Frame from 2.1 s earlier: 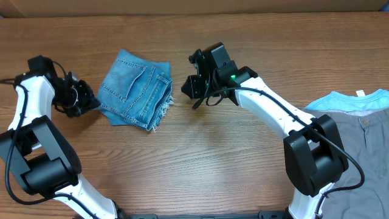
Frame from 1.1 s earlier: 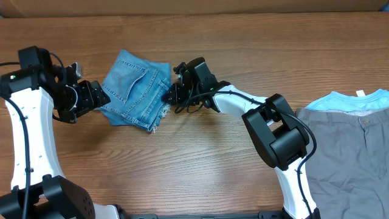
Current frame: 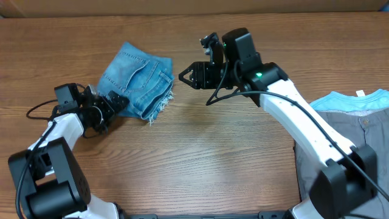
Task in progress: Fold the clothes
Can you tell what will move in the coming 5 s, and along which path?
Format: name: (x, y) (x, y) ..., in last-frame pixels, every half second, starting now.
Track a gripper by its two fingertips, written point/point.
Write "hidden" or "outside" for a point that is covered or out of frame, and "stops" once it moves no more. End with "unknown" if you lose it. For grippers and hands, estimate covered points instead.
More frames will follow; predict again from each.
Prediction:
folded blue denim shorts: (137, 83) (139, 77) (139, 77) (139, 77) (146, 79) (164, 91) (168, 106) stops
robot's left gripper: (113, 118)/(128, 101) (121, 114)/(133, 99) (119, 134)/(131, 116) (108, 81)/(108, 81) (137, 84)/(140, 82) (166, 103)/(166, 103) (140, 107)/(157, 106) (120, 124)/(147, 114) (135, 134)/(157, 118) (142, 143)/(159, 124) (147, 127)/(160, 110)
robot's right gripper: (182, 79)/(191, 78) (189, 88)/(198, 88) (184, 80)/(186, 80) (197, 90)/(200, 90) (204, 103)/(207, 103) (208, 95)/(213, 95) (190, 87)/(194, 87) (186, 116)/(190, 116) stops

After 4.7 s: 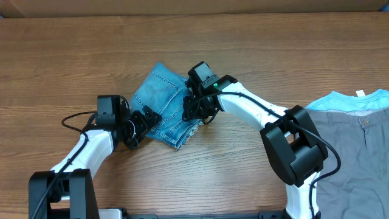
folded blue denim shorts: (168, 106) (170, 102) (172, 100) (162, 91) (120, 77) (85, 73) (75, 72) (72, 70) stops
robot's left gripper: (144, 135)/(160, 117) (150, 122)/(161, 108) (158, 113)/(159, 112) (156, 123)/(157, 122) (105, 72)/(106, 71) (73, 94)/(73, 92) (65, 84)/(65, 81) (72, 106)/(71, 81) (61, 99)/(82, 79) (114, 127)/(151, 134) (95, 134)/(138, 140)
robot's right gripper: (186, 117)/(190, 117) (186, 117)/(190, 117) (190, 120)/(193, 120) (204, 105)/(207, 105) (224, 96)/(227, 96) (226, 102)/(229, 102) (227, 103)/(230, 103) (228, 106)/(231, 106) (229, 102)/(232, 102) (247, 86)/(281, 83) (253, 91)/(287, 87)

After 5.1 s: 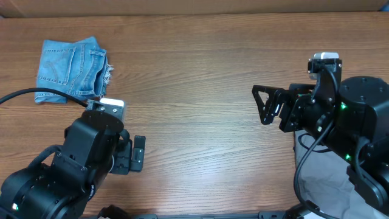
robot's left gripper: (94, 133)/(137, 138) (92, 132)/(136, 137) (92, 132)/(136, 137) (92, 132)/(136, 137) (92, 132)/(135, 137) (92, 132)/(135, 137) (92, 132)/(135, 137) (92, 132)/(135, 137) (92, 132)/(135, 137) (92, 132)/(135, 137) (90, 109)/(134, 109)
robot's right gripper: (252, 90)/(287, 87) (246, 87)/(280, 85) (263, 59)/(300, 59) (261, 99)/(291, 98) (272, 128)/(301, 122) (259, 131)/(285, 125) (263, 128)/(291, 117) (257, 132)/(284, 124) stops

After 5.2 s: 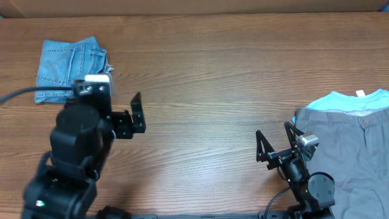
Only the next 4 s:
robot's left gripper: (97, 93)/(138, 94) (111, 112)/(147, 119) (118, 124)/(151, 131) (122, 127)/(153, 134) stops

